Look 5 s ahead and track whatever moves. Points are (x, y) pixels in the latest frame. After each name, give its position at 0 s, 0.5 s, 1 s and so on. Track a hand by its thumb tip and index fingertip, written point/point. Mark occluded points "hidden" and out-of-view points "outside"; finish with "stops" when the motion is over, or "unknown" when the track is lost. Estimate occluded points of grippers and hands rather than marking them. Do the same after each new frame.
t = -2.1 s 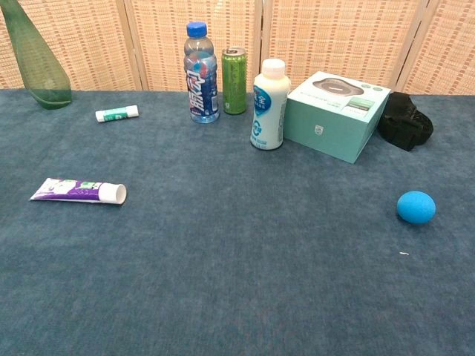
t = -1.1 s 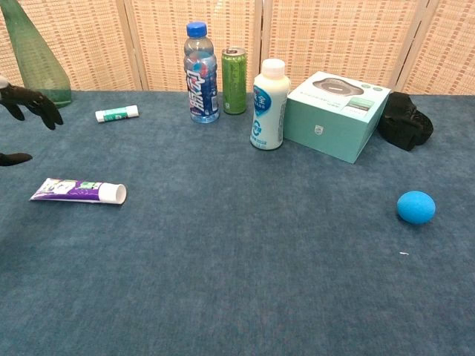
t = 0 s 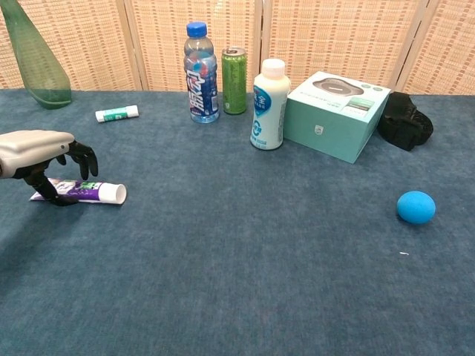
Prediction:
purple toothpaste tube: (79, 191) (79, 193) (79, 193) (85, 180) (119, 161) (164, 139) (190, 126) (195, 126) (197, 127) stops
left robot hand: (77, 200)/(95, 175) (81, 202)/(96, 180) (86, 200)/(95, 181) (94, 186)/(99, 167) (126, 165)/(130, 142) (168, 142)/(174, 113) (193, 128)/(201, 89) (198, 128)/(206, 89) (200, 128)/(207, 90) stops
right robot hand: outside outside outside outside outside (361, 79)/(309, 18) (308, 89)/(259, 40) (271, 99)/(228, 59) (254, 104)/(214, 70) (248, 103)/(216, 78) (243, 105)/(219, 84)

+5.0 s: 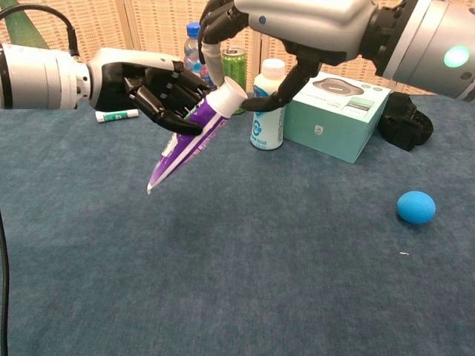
purple toothpaste tube: (198, 130) (195, 132) (197, 128) (199, 120) (197, 111) (190, 99) (185, 96) (183, 93) (181, 96) (152, 144) (136, 168)
left robot hand: (201, 131)/(209, 93) (200, 132)/(209, 94) (202, 126)/(210, 87) (203, 118)/(209, 78) (200, 109)/(204, 70) (193, 96)/(198, 61) (189, 92)/(195, 59) (186, 88)/(191, 56) (184, 91)/(189, 59) (159, 143)/(168, 118) (138, 167)/(158, 140)
right robot hand: (243, 105)/(219, 84) (241, 106)/(220, 85) (239, 98)/(217, 76) (237, 87)/(216, 63) (237, 76)/(219, 52) (243, 69)/(225, 47) (251, 71)/(234, 50) (261, 79)/(249, 60) (265, 78)/(249, 58) (355, 19)/(323, 10) (413, 7)/(382, 0)

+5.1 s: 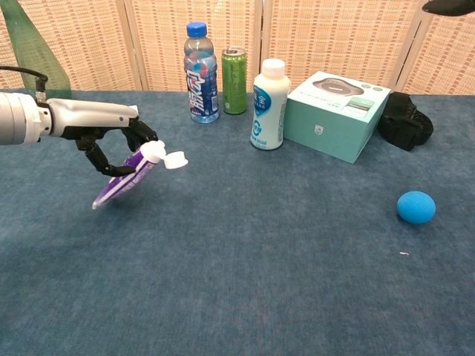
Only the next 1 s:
purple toothpaste tube: (134, 171) (160, 191) (160, 191)
left robot hand: (134, 170)/(157, 143) (108, 137)/(138, 116) outside

